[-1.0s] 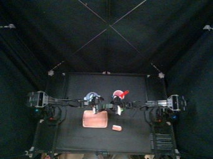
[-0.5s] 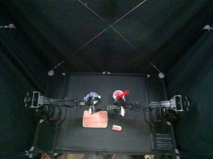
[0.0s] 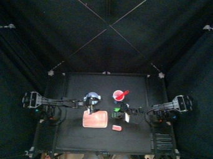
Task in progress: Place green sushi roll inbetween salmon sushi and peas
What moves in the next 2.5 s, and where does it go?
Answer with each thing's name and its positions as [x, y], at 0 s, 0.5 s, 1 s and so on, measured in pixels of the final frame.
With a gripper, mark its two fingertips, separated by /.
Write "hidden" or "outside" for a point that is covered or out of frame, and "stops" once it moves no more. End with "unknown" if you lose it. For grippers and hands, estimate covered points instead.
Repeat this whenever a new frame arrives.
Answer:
robot's right gripper: [116, 118]/[117, 112] [116, 119]/[117, 113] [116, 119]/[117, 113] [117, 119]/[118, 113] [115, 121]/[116, 114] [114, 123]/[115, 116]

